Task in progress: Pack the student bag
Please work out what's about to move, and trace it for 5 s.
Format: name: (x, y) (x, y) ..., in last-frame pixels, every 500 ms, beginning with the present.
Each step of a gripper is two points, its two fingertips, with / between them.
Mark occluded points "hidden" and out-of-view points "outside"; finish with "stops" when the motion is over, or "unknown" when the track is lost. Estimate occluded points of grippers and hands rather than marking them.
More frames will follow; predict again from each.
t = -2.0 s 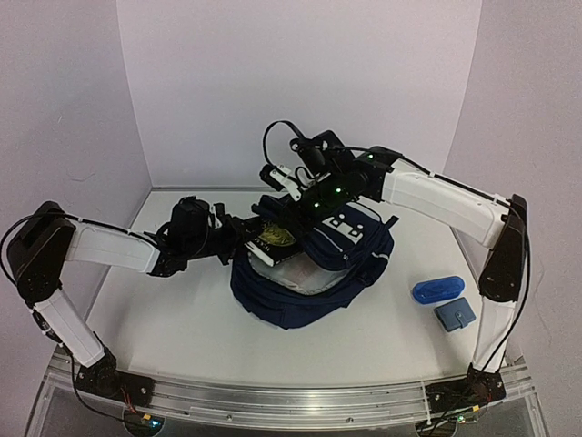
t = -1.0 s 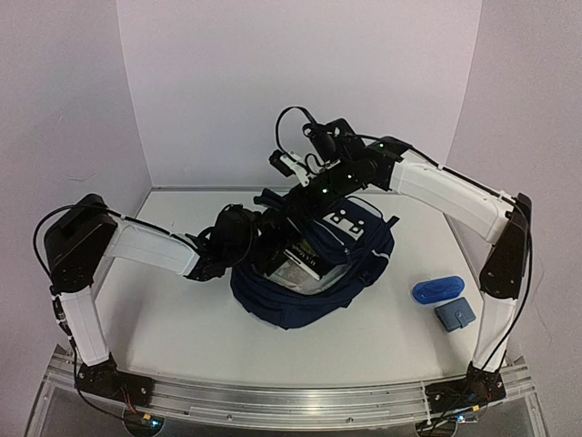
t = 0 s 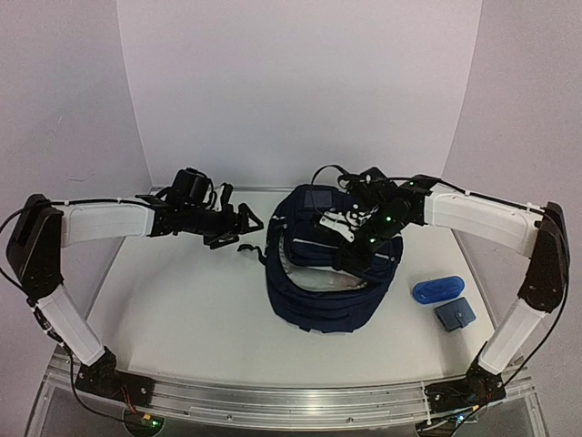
navy backpack: (331, 259) (332, 258) (333, 258) (333, 258) (333, 258) (333, 258) (328, 260) (320, 263) (315, 263) (315, 264) (309, 262)
robot's left gripper: (238, 238)/(261, 226) (265, 222)/(277, 215) (276, 234)/(284, 224) (284, 221)/(287, 216) (281, 226)/(282, 225) (279, 235)/(280, 235) (272, 250)/(273, 250) (260, 258)/(261, 259) (251, 245)/(253, 246) (267, 274)/(268, 274) (249, 263)/(250, 263)
robot's right gripper: (337, 265)/(337, 265) (341, 281)/(341, 281) (341, 282)/(341, 281) (341, 282)/(341, 281) (340, 283)/(341, 281) (337, 281)/(337, 281) (333, 284)/(333, 284) (326, 286)/(327, 286) (321, 270)/(321, 270) (318, 283)/(318, 283) (332, 257)/(345, 252)

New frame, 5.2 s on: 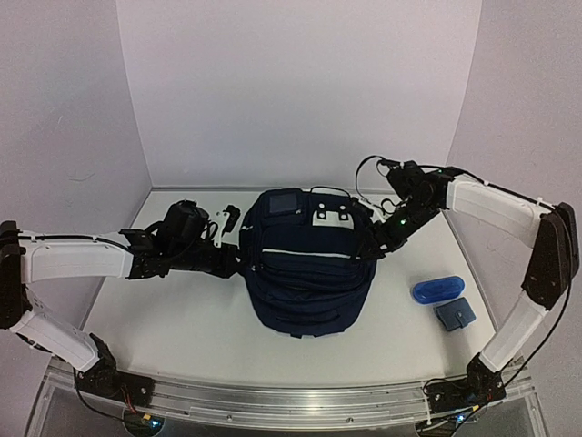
navy backpack: (307, 261) (304, 264) (300, 264) (296, 261) (295, 261) (292, 257) stops
robot's left gripper: (246, 261)/(247, 262) (259, 272)/(260, 272) (255, 278)/(256, 278) (239, 269)/(240, 269) (260, 284)/(262, 284) (292, 289)/(293, 290) (313, 288)/(316, 290) (320, 292)/(335, 307) (267, 250)/(287, 257) (256, 258)/(279, 266) (247, 258)/(273, 266)
robot's right gripper: (351, 262)/(364, 256) (343, 301)/(350, 299) (323, 301)/(331, 301) (327, 297)/(336, 294) (310, 318)/(316, 318) (299, 301)/(306, 303) (334, 270)/(342, 273) (334, 280)/(343, 282) (324, 296)/(331, 294) (319, 302)/(324, 300) (318, 306)/(323, 303)

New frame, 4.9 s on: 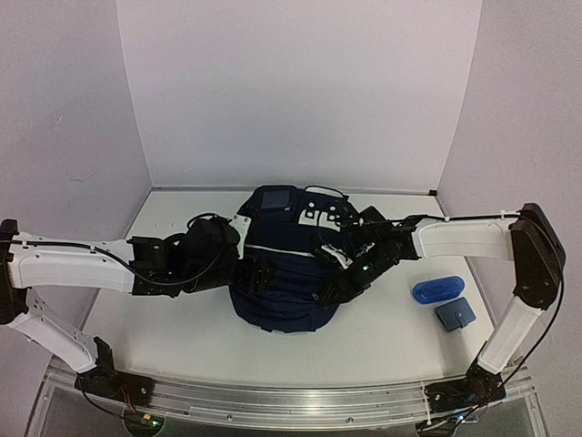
navy backpack: (294, 257) (294, 257) (294, 257) (294, 257) (293, 257) (287, 262) (282, 265) stops
robot's left gripper: (249, 260)/(275, 268) (249, 258)/(274, 271) (276, 278)/(285, 299) (291, 278)/(294, 293) (288, 277)/(288, 279) (268, 276)/(268, 278) (257, 278)/(258, 280) (246, 267)/(257, 289) (248, 249)/(269, 271) (246, 255)/(266, 277) (249, 267)/(264, 289)
robot's right gripper: (319, 305)/(323, 303) (322, 302)/(322, 302) (324, 299)/(324, 298) (323, 299)/(323, 299) (338, 286)/(338, 286) (348, 274)/(348, 274) (347, 258)/(347, 258) (349, 256)/(359, 252) (328, 270)/(334, 259) (319, 289)/(322, 276) (321, 287)/(321, 287)

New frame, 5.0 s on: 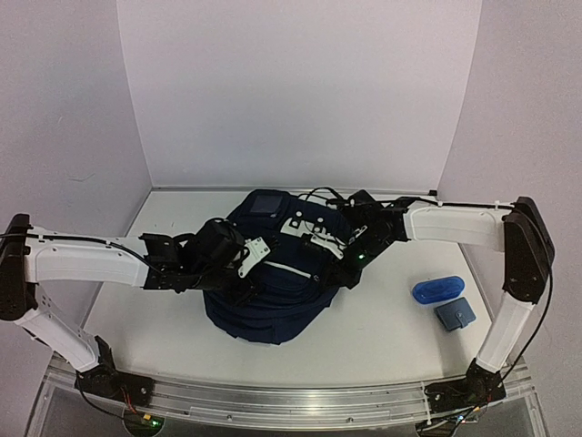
robot's left gripper: (249, 269)/(263, 290) (259, 279)/(265, 288) (251, 270)/(262, 280) (276, 270)/(294, 281) (298, 295)/(319, 300) (294, 295)/(315, 294) (299, 297)/(310, 296) (304, 299)/(304, 299) (294, 295)/(294, 295) stops
robot's right gripper: (321, 287)/(321, 287) (313, 297)/(313, 297) (291, 309)/(295, 301) (319, 260)/(326, 253) (320, 276)/(329, 272) (313, 279)/(324, 277) (310, 281)/(321, 281) (310, 280)/(316, 280) (317, 272)/(317, 272) (307, 274)/(318, 276) (307, 275)/(318, 279)

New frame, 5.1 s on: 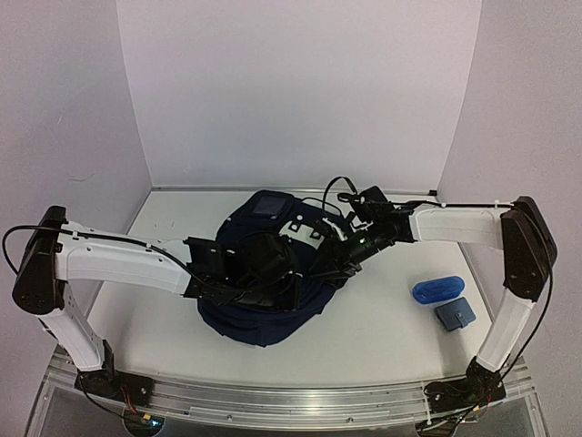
navy backpack: (274, 267) (274, 267) (275, 267) (274, 267) (272, 265) (270, 263) (279, 255) (280, 254) (282, 258) (291, 263) (301, 265)
robot's left gripper: (297, 298)/(297, 298) (291, 300)/(292, 300) (256, 279)/(256, 279) (288, 298)/(309, 299) (288, 295)/(310, 291) (275, 299)/(291, 292) (277, 280)/(285, 279) (283, 281)/(284, 280) (264, 272)/(266, 272) (239, 266)/(241, 266) (255, 270)/(257, 271)
robot's right gripper: (305, 274)/(316, 278) (305, 276)/(306, 277) (313, 274)/(313, 275) (309, 272)/(310, 273) (300, 272)/(300, 272) (298, 270)/(299, 271) (305, 256)/(306, 257) (307, 256)/(307, 257) (319, 260)/(319, 260) (341, 268)/(342, 268) (341, 245)/(353, 236)

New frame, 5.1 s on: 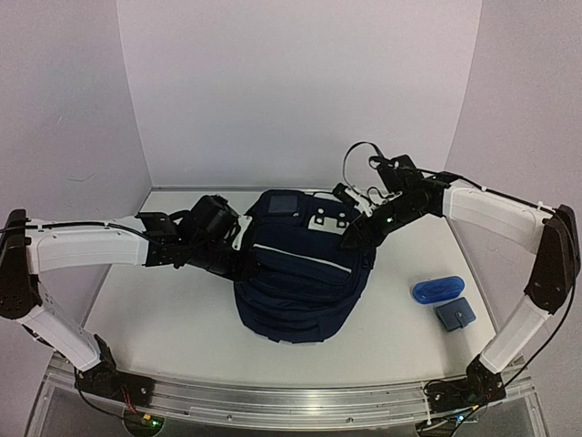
blue glasses case: (438, 290) (438, 290) (438, 290) (438, 290) (438, 290) (438, 290) (438, 290) (438, 290) (434, 280) (412, 232) (375, 221)
robot's left gripper: (257, 272)/(259, 272) (267, 274)/(268, 274) (255, 265)/(256, 265) (247, 248)/(248, 248) (213, 230)/(236, 230) (199, 227)/(230, 225) (209, 232)/(238, 230) (209, 232)/(238, 231) (209, 232)/(238, 231) (204, 221)/(233, 218) (289, 207)/(321, 208)
robot's right gripper: (336, 248)/(348, 237) (297, 283)/(303, 264) (303, 264)/(304, 263) (294, 257)/(295, 256) (265, 254)/(269, 248) (314, 243)/(333, 223) (416, 295)/(423, 265) (432, 298)/(432, 270) (426, 302)/(425, 283) (395, 226)/(403, 214) (363, 184)/(376, 187)

